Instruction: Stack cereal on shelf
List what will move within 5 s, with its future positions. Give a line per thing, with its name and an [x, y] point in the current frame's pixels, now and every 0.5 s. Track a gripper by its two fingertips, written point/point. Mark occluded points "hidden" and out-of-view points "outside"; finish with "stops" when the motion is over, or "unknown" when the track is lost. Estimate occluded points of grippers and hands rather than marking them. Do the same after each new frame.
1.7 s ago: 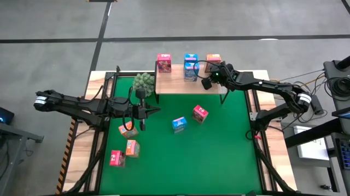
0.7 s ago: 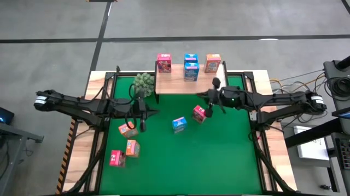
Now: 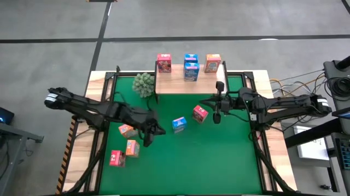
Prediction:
robot's left gripper: [166, 132]/[166, 132] [139, 136]/[140, 139] [128, 123]/[130, 131] [124, 122]/[128, 129] [127, 123]/[130, 130] stops

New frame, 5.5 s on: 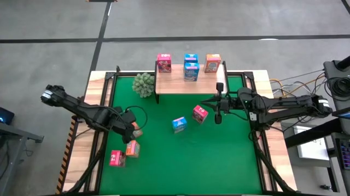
orange cereal box: [134, 130] [153, 120] [169, 101] [180, 90] [191, 86] [202, 82] [211, 79] [212, 80] [211, 80] stops
robot's left gripper: [130, 123]/[132, 129] [145, 114]/[147, 121] [158, 95]/[160, 104] [172, 84]/[174, 92] [188, 77]/[190, 85] [199, 71]/[201, 79] [207, 74]/[209, 81] [209, 74]/[211, 81] [209, 75]/[211, 83] [209, 75]/[211, 84] [198, 81]/[199, 91]
robot's right gripper: [200, 102]/[200, 102] [208, 103]/[208, 103] [215, 109]/[215, 109] [221, 111]/[221, 110] [223, 113]/[223, 113] [224, 113]/[224, 113] [224, 113]/[224, 113] [224, 113]/[224, 113] [224, 113]/[224, 113] [224, 113]/[224, 113] [222, 106]/[222, 106]

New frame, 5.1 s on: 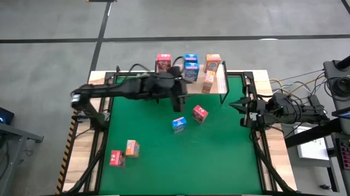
orange cereal box: [209, 82] [209, 82] [209, 82] [209, 82] [209, 82] [209, 82] [209, 82] [209, 81] [209, 78] [211, 75] [212, 73]
robot's left gripper: [193, 83]/[194, 93] [171, 93]/[173, 103] [162, 94]/[164, 103] [162, 95]/[165, 105] [158, 94]/[160, 103] stops
robot's right gripper: [222, 106]/[222, 106] [217, 100]/[217, 100] [215, 90]/[215, 90] [215, 75]/[215, 75] [216, 68]/[216, 68] [215, 66]/[215, 66] [213, 73]/[213, 73] [208, 76]/[208, 76] [211, 69]/[211, 69] [213, 65]/[213, 65] [206, 71]/[206, 71]

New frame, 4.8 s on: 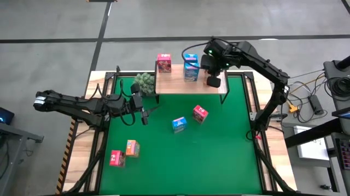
robot's right gripper: [207, 71]/[207, 71] [205, 70]/[205, 70] [205, 73]/[205, 73] [204, 68]/[204, 68] [210, 79]/[210, 79] [209, 76]/[209, 76] [210, 73]/[210, 73] [208, 75]/[208, 75] [207, 64]/[207, 64] stops

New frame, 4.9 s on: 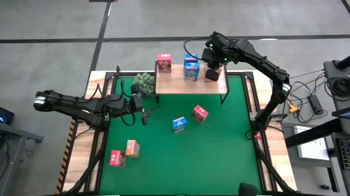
blue cereal box: [179, 125] [179, 125] [179, 125] [179, 125] [179, 125] [179, 125] [179, 125] [179, 125] [180, 124] [184, 121] [188, 108]
robot's left gripper: [158, 95]/[160, 105] [158, 95]/[160, 105] [158, 95]/[160, 105] [161, 101]/[163, 110] [170, 114]/[171, 123] [177, 118]/[178, 127] [178, 118]/[180, 128] [178, 118]/[180, 127] [178, 119]/[179, 125] [183, 117]/[183, 123] [187, 103]/[186, 110]
robot's right gripper: [208, 65]/[208, 65] [209, 64]/[209, 64] [209, 63]/[209, 63] [206, 79]/[206, 79] [202, 100]/[202, 100] [203, 105]/[203, 105] stops

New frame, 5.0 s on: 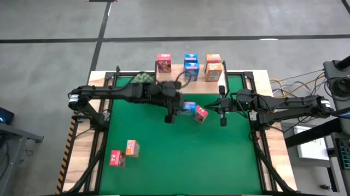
blue cereal box: [188, 108] [188, 85] [189, 84] [190, 84] stops
robot's left gripper: [187, 103]/[186, 110] [186, 79]/[187, 86] [188, 78]/[188, 84] [189, 78]/[190, 84] [190, 78]/[191, 85] [189, 74]/[190, 82] [181, 76]/[182, 85] [177, 84]/[178, 93] [180, 86]/[181, 92] [184, 91]/[184, 93] [184, 89]/[185, 91]
robot's right gripper: [204, 107]/[204, 107] [204, 107]/[204, 107] [204, 107]/[204, 107] [204, 107]/[204, 107] [204, 107]/[204, 107] [204, 107]/[204, 107] [204, 107]/[204, 107] [204, 103]/[204, 103] [203, 96]/[203, 96] [204, 86]/[204, 86] [201, 85]/[201, 85]

